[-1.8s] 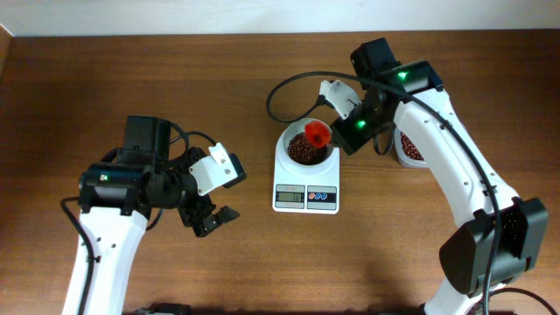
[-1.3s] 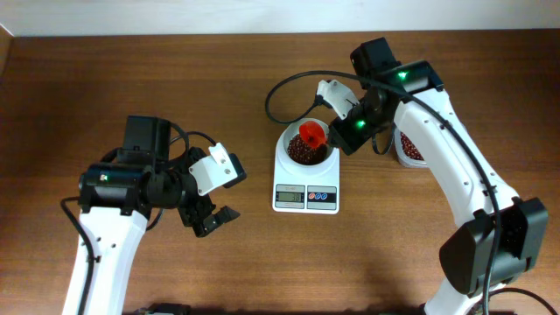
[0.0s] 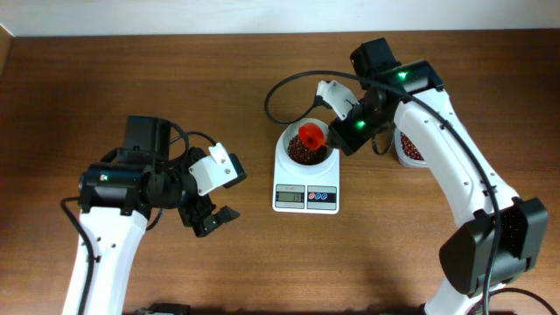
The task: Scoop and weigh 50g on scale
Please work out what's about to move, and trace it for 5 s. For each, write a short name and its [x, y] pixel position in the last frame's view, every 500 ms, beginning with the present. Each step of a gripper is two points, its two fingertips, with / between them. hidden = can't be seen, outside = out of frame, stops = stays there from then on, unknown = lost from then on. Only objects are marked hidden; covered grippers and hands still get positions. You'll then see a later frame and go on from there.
red measuring scoop: [320, 137] [328, 126] [335, 115] [342, 104] [412, 121] [453, 134] [451, 144] [446, 151] [435, 152] [442, 150] [450, 147]
robot's right gripper: [331, 142]/[331, 142] [334, 137]/[335, 136] [338, 132]/[339, 132] [356, 110]/[357, 110] [446, 127]/[447, 127] [458, 146]/[458, 146] [456, 147]/[457, 147] [449, 157]/[449, 157] [436, 158]/[436, 158] [456, 153]/[457, 153] [457, 153]/[457, 153]

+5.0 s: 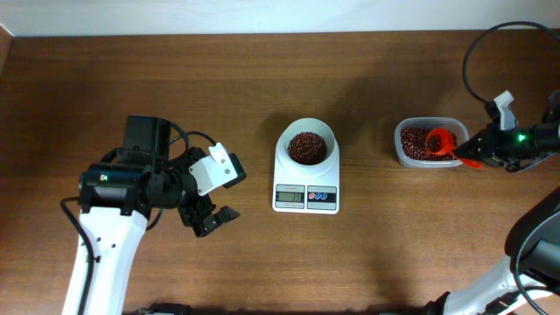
red measuring scoop: [450, 147] [441, 134] [382, 130] [361, 133] [341, 136] [329, 137] [327, 134] stops
robot's right gripper: [457, 153]/[457, 153] [447, 139]/[447, 139] [390, 136]/[390, 136] [354, 142]/[354, 142] [340, 141]/[340, 141] [334, 144]/[335, 144] [332, 136]/[332, 136] stops

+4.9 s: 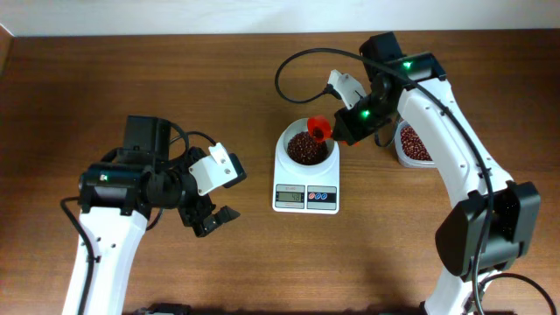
red measuring scoop: [326, 131] [327, 132] [325, 132] [320, 132] [313, 132] [324, 134] [324, 134] [324, 134] [341, 129] [383, 128] [434, 139]
robot's right gripper: [335, 135]/[335, 135] [335, 135]/[335, 135] [331, 136]/[331, 136] [327, 137]/[327, 137] [326, 136]/[327, 136] [333, 137]/[334, 137] [333, 137]/[334, 136] [333, 137]/[334, 136] [341, 131]/[341, 131] [394, 130]/[394, 130] [448, 149]/[448, 149]

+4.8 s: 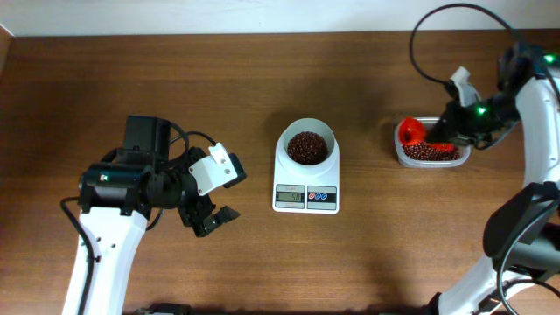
red measuring scoop: [422, 136] [452, 144] [456, 140] [435, 137] [414, 134] [407, 155] [410, 191] [413, 206] [416, 214] stops
robot's right gripper: [430, 140]/[430, 141] [453, 147]/[454, 147] [456, 140]/[456, 140] [447, 102]/[447, 102] [413, 121]/[414, 121] [412, 166]/[412, 166] [419, 200]/[419, 200] [407, 212]/[407, 213] [413, 224]/[420, 230] [407, 228]/[423, 242] [409, 225]/[425, 247]

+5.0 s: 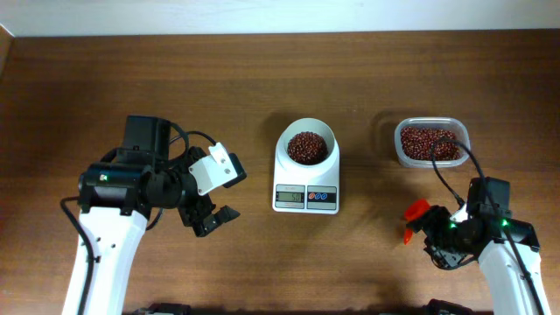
red measuring scoop: [415, 217] [417, 216] [415, 215] [382, 215] [383, 215] [384, 216] [385, 217] [385, 217] [385, 217] [385, 218] [387, 224]
robot's right gripper: [409, 225]/[425, 247] [411, 222]/[424, 250] [411, 212]/[424, 246] [404, 213]/[433, 242] [406, 190]/[409, 193] [399, 200]/[411, 211] [395, 189]/[405, 199] [386, 189]/[395, 199] [381, 199]/[394, 208] [383, 196]/[393, 204] [388, 205]/[388, 205]

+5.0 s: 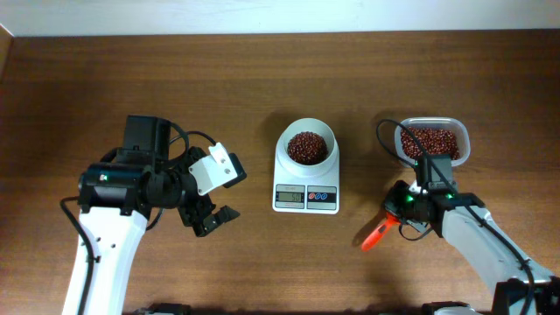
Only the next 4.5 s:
red measuring scoop: [387, 224] [395, 220] [435, 220] hidden [431, 207] stops
robot's right gripper: [388, 205]/[388, 205] [390, 199]/[390, 199] [417, 201]/[418, 201] [408, 211]/[417, 206] [405, 182]/[420, 178] [388, 146]/[432, 145] [390, 143]/[434, 142] [410, 151]/[462, 148] [418, 191]/[473, 182] [413, 197]/[466, 189]

